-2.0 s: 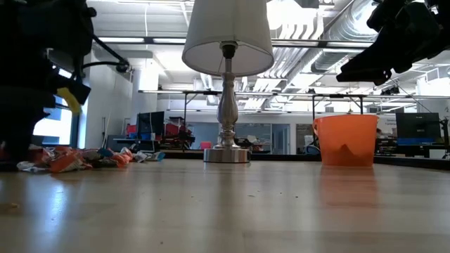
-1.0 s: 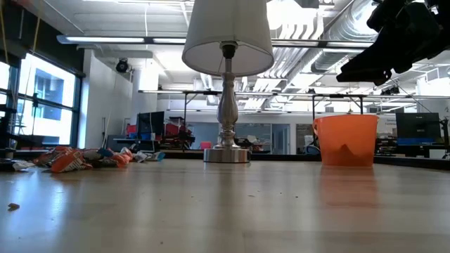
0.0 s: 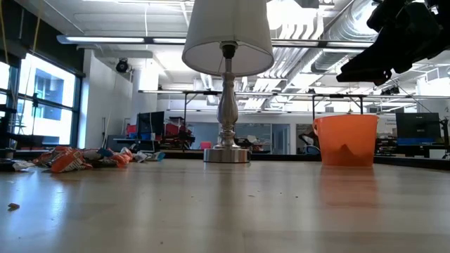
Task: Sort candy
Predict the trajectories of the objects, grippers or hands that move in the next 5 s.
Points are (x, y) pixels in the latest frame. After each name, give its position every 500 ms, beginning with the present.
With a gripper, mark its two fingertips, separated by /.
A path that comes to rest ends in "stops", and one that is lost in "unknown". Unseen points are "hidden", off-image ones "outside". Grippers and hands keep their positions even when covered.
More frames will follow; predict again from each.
orange wrapped candy: (54, 155) (54, 155) (54, 155) (54, 155) (54, 156) (55, 156) (55, 157) (59, 150) (47, 103) hidden hidden
robot's left gripper: outside (10, 73)/(11, 77) (37, 126)/(42, 133) (58, 137)/(58, 146) (61, 145)/(61, 155) (61, 151)/(62, 161) (62, 159)/(62, 160) (68, 151)/(68, 151) (58, 109)/(58, 109) outside outside

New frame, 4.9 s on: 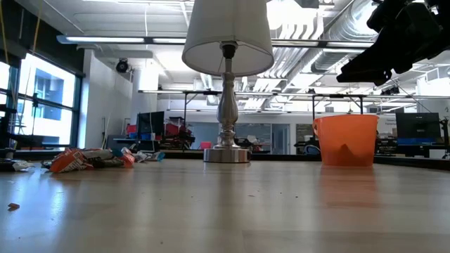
orange candy with white label: (70, 162) (70, 162) (70, 162) (70, 162) (70, 162) (70, 161) (71, 160) (75, 137) (63, 62) hidden hidden
robot's left gripper: outside outside outside/(8, 35) (72, 118)/(83, 119) (68, 142)/(88, 143) (63, 171)/(84, 170) (68, 169)/(73, 169) (72, 152)/(76, 152) (39, 36)/(43, 33) outside outside

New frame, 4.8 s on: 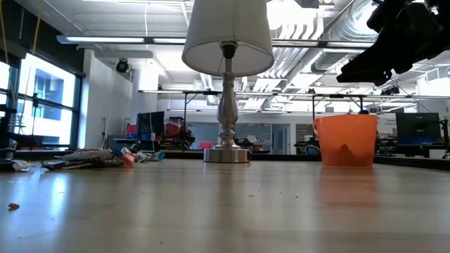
robot's left gripper: outside outside outside (59, 58)/(71, 60) (77, 106)/(81, 112) (109, 114)/(112, 120) (106, 129)/(109, 138) (109, 146)/(112, 155) (108, 149)/(112, 158) (110, 143)/(114, 150) (113, 155)/(117, 162)

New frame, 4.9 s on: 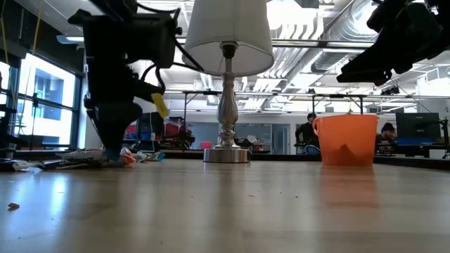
orange wrapped candy: (120, 158) (118, 158) (116, 158) (118, 155) (115, 103) hidden hidden hidden hidden hidden hidden
robot's left gripper: (113, 150)/(118, 156) (111, 162)/(116, 168) (112, 165)/(114, 167) (119, 153)/(120, 155) (115, 102)/(116, 104) (14, 40)/(15, 40) outside outside (15, 78)/(26, 83) (67, 118)/(75, 120) (83, 133)/(87, 136)

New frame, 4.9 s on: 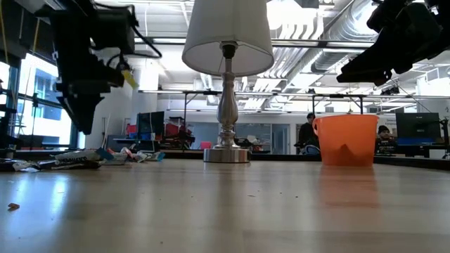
robot's left gripper: (83, 130)/(89, 133) (92, 144)/(94, 149) (95, 153)/(100, 158) (96, 150)/(103, 157) (84, 153)/(91, 159) (88, 155)/(89, 156) (82, 154)/(85, 155) (92, 99)/(95, 99) (80, 122)/(82, 124) (78, 140)/(79, 144) (82, 141)/(84, 145)

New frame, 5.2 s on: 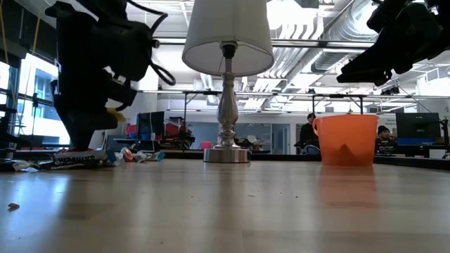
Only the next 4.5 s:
red wrapped candy: (77, 153) (79, 155) (79, 155) (84, 154) (91, 129) hidden hidden hidden hidden hidden
robot's left gripper: (80, 145)/(84, 151) (84, 158)/(89, 165) (88, 159)/(92, 164) (91, 159)/(92, 161) (96, 130)/(97, 132) (72, 70)/(74, 70) outside outside outside outside

